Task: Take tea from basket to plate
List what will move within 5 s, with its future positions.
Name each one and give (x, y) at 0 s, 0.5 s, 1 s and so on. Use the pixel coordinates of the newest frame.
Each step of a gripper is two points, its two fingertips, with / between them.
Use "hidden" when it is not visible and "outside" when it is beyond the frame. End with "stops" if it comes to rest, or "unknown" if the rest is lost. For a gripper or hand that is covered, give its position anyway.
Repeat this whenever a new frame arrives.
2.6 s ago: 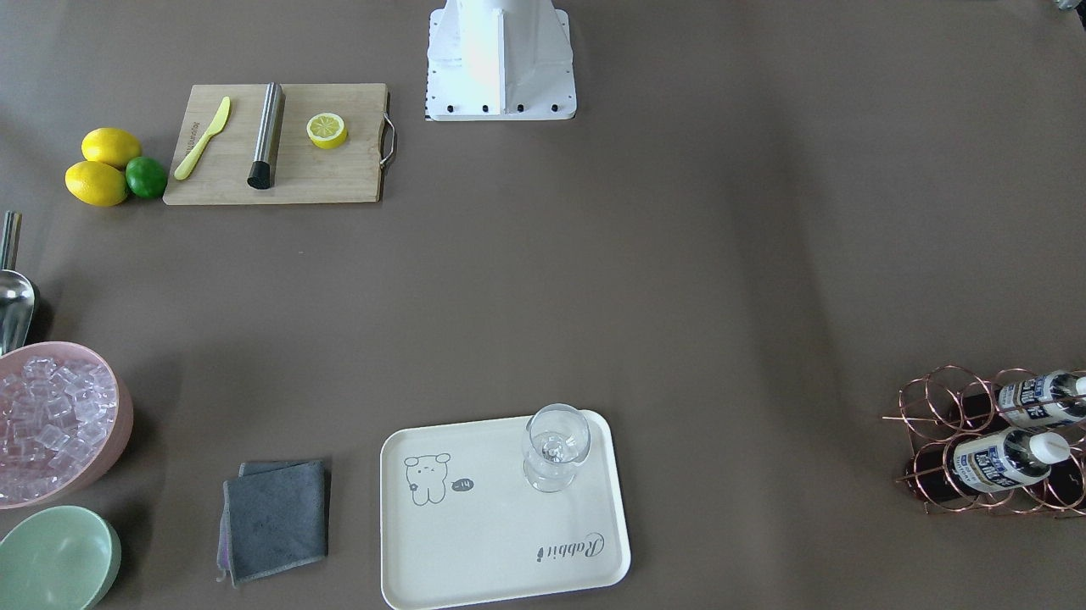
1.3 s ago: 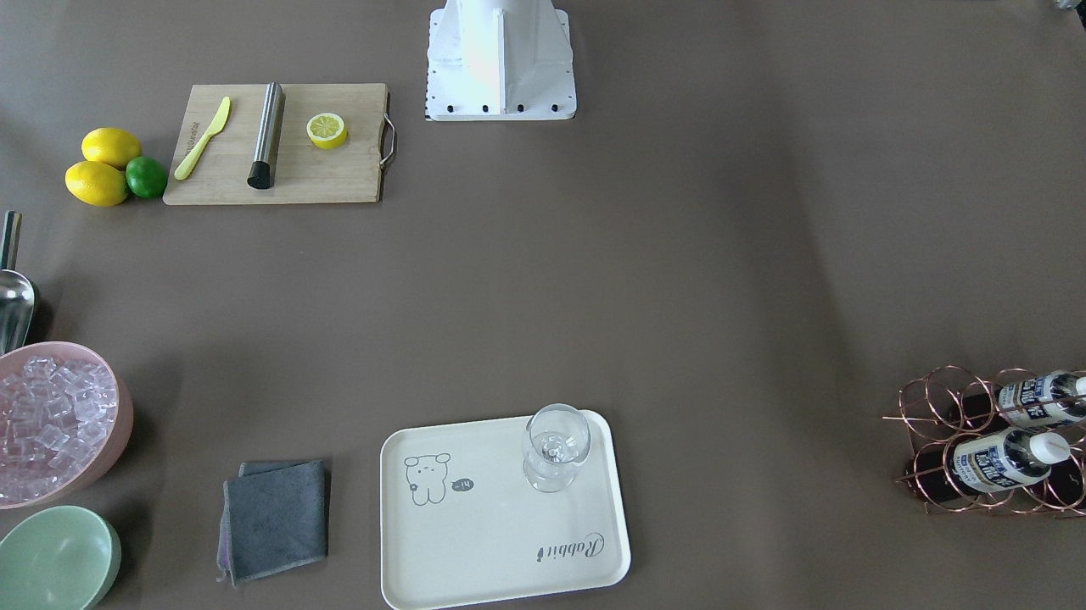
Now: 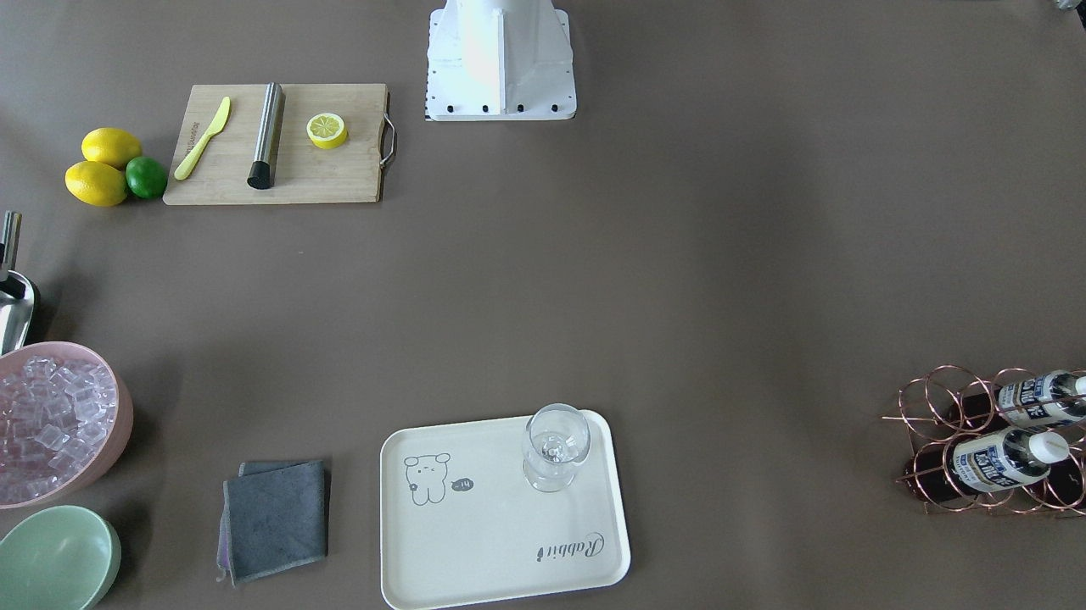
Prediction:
copper wire basket: (1010, 439) (1010, 439) (1010, 439) (1010, 439) (1010, 438) (1010, 436) (1005, 420) (991, 375) (911, 315) (734, 248) (564, 202)
white-capped tea bottle: (986, 464) (986, 464) (986, 464) (986, 464) (987, 463) (987, 462) (984, 448) (974, 411) (883, 359) (684, 292) (506, 239)
white-capped tea bottle: (1028, 402) (1028, 402) (1028, 402) (1028, 402) (1028, 400) (1028, 399) (1025, 382) (1015, 334) (926, 273) (734, 208) (562, 166)
white-capped tea bottle: (1083, 476) (1083, 476) (1083, 476) (1083, 476) (1083, 476) (1083, 475) (1082, 458) (1081, 410) (1006, 343) (821, 269) (639, 225)
robot's left gripper: outside outside outside outside outside outside outside outside outside (841, 137)/(850, 156) (610, 76)/(616, 95)
robot's right gripper: (13, 294)/outside (114, 300)/(50, 344) (137, 305)/(73, 350) (146, 319)/(80, 362) (152, 319)/(86, 362) (157, 318)/(91, 362) (162, 316)/(97, 360) (167, 318)/(102, 362) stops

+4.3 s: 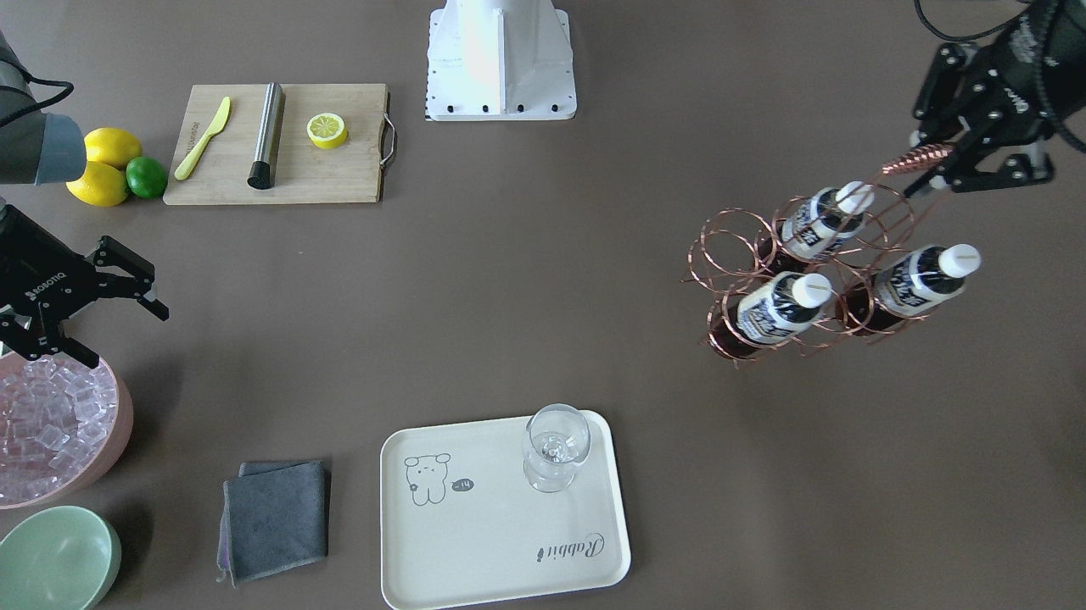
copper wire basket: (813, 268) (608, 216) (506, 183) (505, 179) (522, 185) (539, 192) (550, 197) (551, 195) (557, 189) (561, 183) (552, 186)
white-capped tea bottle: (769, 315) (550, 254) (451, 219) (450, 215) (469, 221) (489, 229) (502, 234) (503, 232) (506, 225) (508, 218) (498, 216)
white-capped tea bottle: (814, 227) (607, 177) (505, 151) (500, 153) (515, 158) (532, 163) (544, 167) (546, 166) stops
white-capped tea bottle: (906, 288) (686, 239) (580, 205) (573, 201) (589, 203) (606, 205) (618, 207) (620, 208) (623, 205) (625, 204) (615, 208)
robot's left gripper: (956, 153)/(968, 172) (692, 99)/(698, 118) (525, 75)/(529, 93) (501, 85)/(504, 101) (538, 94)/(542, 108) (562, 107)/(567, 120) (557, 114)/(562, 127) (557, 110)/(561, 123) (568, 96)/(573, 109) stops
robot's right gripper: (166, 318)/(100, 362) (171, 318)/(106, 362) (169, 322)/(103, 366) (176, 321)/(110, 365) (183, 322)/(116, 367) (216, 319)/(152, 363) (226, 304)/(162, 354) (256, 272)/(198, 329) (353, 200)/(310, 264) (440, 132)/(407, 199) (480, 120)/(447, 184)

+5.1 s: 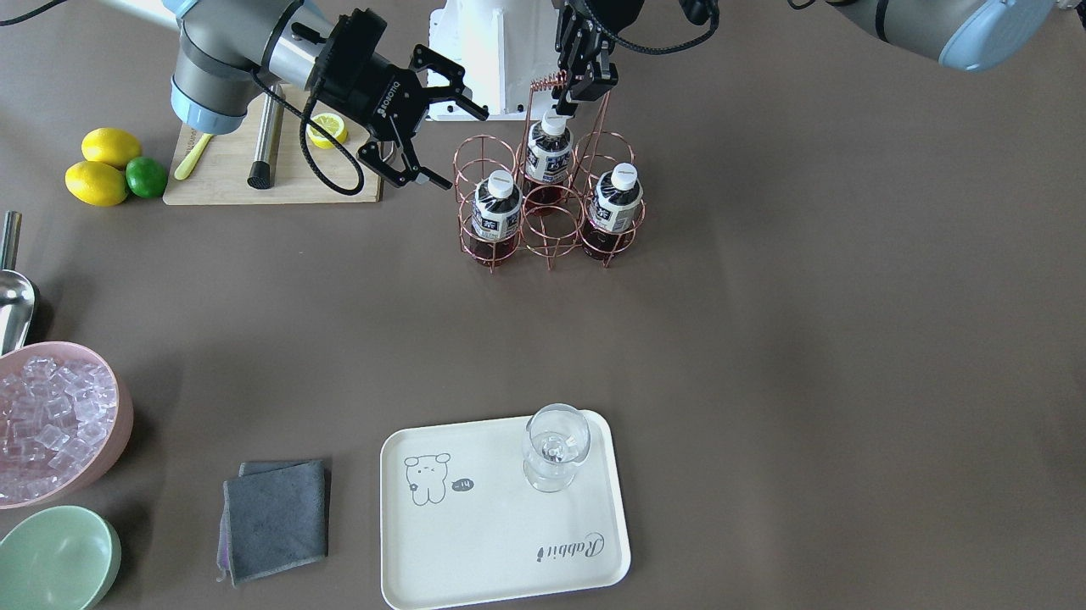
white-capped tea bottle: (495, 215) (495, 215) (494, 215) (494, 215) (494, 215) (494, 215) (494, 215) (491, 210) (489, 206) (472, 216) (434, 249)
robot's right gripper: (485, 120)/(452, 184) (494, 128)/(459, 188) (510, 133)/(475, 188) (515, 145)/(482, 195) (511, 157)/(478, 203) (515, 165)/(484, 205) (518, 171)/(491, 206) (512, 180)/(498, 198) (510, 166)/(495, 185) (502, 158)/(486, 178) (480, 158)/(461, 182)

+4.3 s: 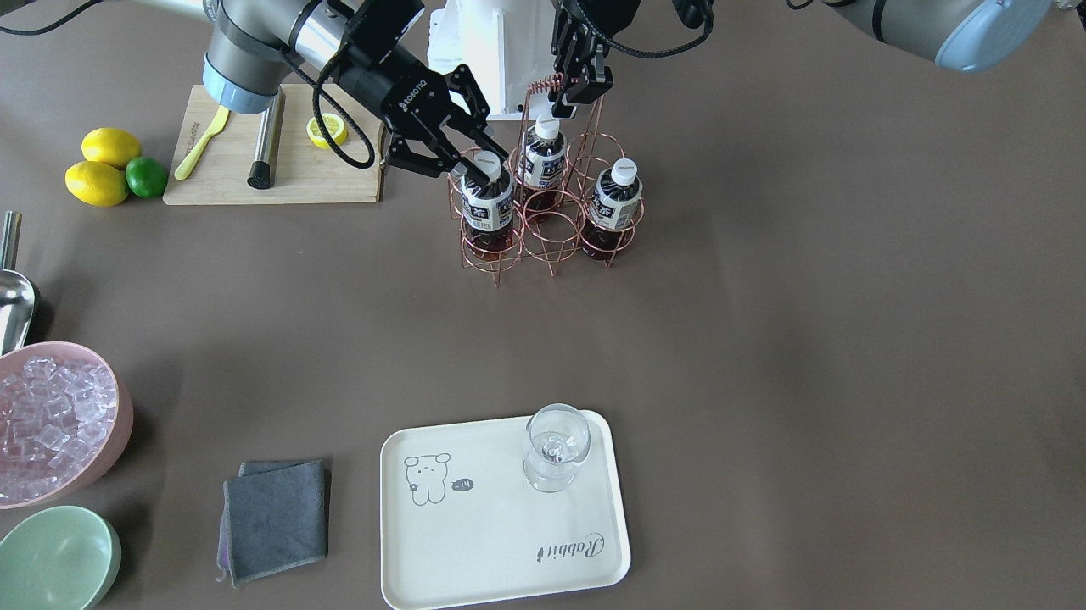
copper wire basket: (546, 188) (548, 190) (550, 193) (556, 197) (689, 242) (799, 277) (879, 298) (959, 320) (1009, 353) (1034, 390) (1036, 427)
white-capped tea bottle: (487, 203) (449, 236) (410, 269) (372, 303) (337, 379) (331, 433) (362, 457) (394, 480) (404, 488) (408, 488) (414, 485)
white-capped tea bottle: (541, 164) (545, 165) (549, 165) (558, 168) (688, 207) (802, 240) (894, 263) (985, 285) (1035, 324) (1057, 363) (1060, 396)
white-capped tea bottle: (613, 207) (617, 210) (621, 214) (630, 219) (772, 267) (886, 308) (965, 339) (1043, 370) (1075, 414) (1084, 453) (1084, 478)
robot's left gripper: (567, 102)/(572, 114) (567, 101)/(572, 114) (569, 102)/(573, 115) (601, 111)/(606, 124) (793, 121)/(802, 135) (1024, 118)/(1037, 133) outside outside outside outside outside
robot's right gripper: (506, 161)/(491, 181) (491, 156)/(473, 178) (453, 172)/(432, 196) (382, 256)/(354, 280) (317, 380)/(283, 400) (321, 483)/(284, 501) (367, 491)/(332, 505) (397, 475)/(365, 487) (404, 477)/(373, 489) (414, 469)/(383, 480) (423, 463)/(392, 474)

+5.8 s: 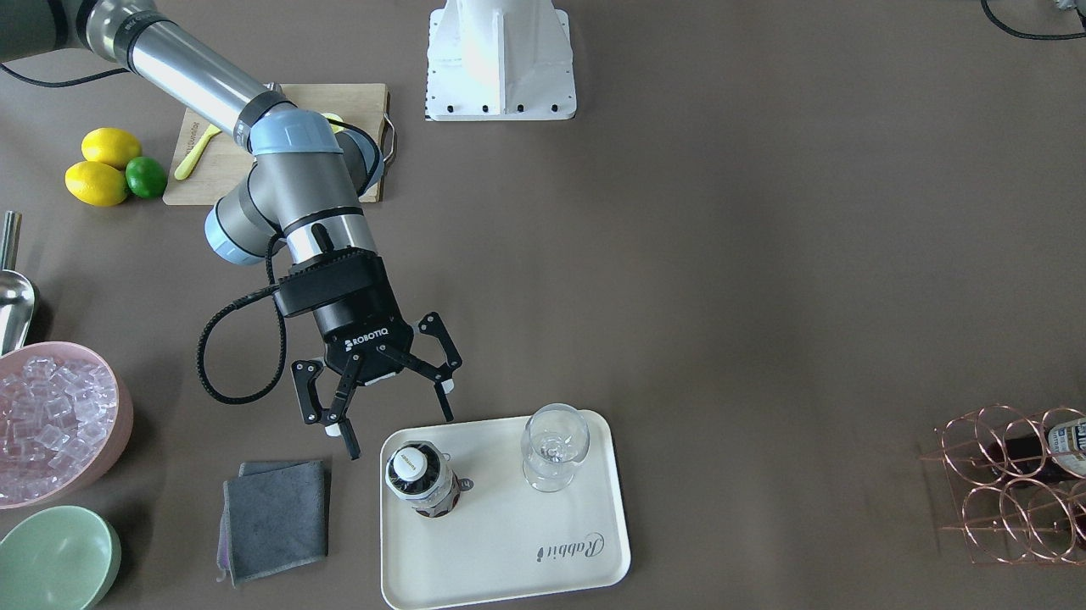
white-capped tea bottle: (1066, 447) (1060, 435) (1055, 424) stops
robot's left gripper: outside outside outside outside outside outside outside/(1082, 58) outside outside outside outside
robot's right gripper: (451, 422)/(365, 456) (387, 422)/(298, 469) (258, 427)/(174, 476) (143, 401)/(71, 438) (56, 373)/outside outside outside outside outside stops

